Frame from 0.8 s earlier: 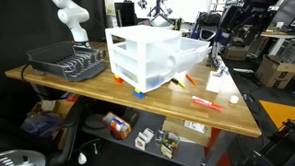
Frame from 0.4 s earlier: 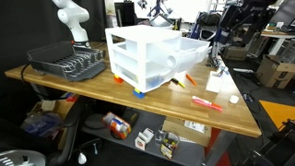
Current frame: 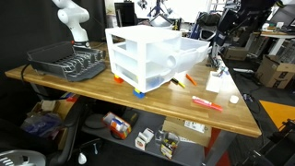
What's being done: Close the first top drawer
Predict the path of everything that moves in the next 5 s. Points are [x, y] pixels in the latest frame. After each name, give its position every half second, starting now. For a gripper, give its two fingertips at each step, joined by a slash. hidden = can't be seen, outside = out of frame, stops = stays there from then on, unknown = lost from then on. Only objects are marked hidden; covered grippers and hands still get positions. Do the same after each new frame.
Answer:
translucent white plastic drawer: [171, 53] [171, 53] [171, 53] [171, 53] [170, 53] [168, 53] [161, 51] [155, 49] [149, 47] [146, 44] [145, 43]
gripper: [239, 41]/[220, 44] [231, 43]/[215, 48] [223, 46]/[214, 49] [213, 56]/[213, 56] [208, 58]/[208, 58] [199, 57]/[199, 57] [191, 55]/[191, 55] [184, 52]/[183, 52] [173, 50]/[173, 50] [165, 48]/[165, 48] [163, 48]/[163, 48]

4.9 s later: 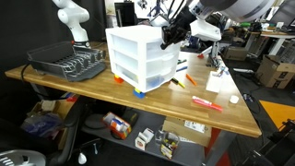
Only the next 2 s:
gripper: [163, 48]/[162, 48] [171, 44]/[171, 44] [197, 55]/[197, 55] [210, 55]/[209, 55] [226, 51]/[219, 52]

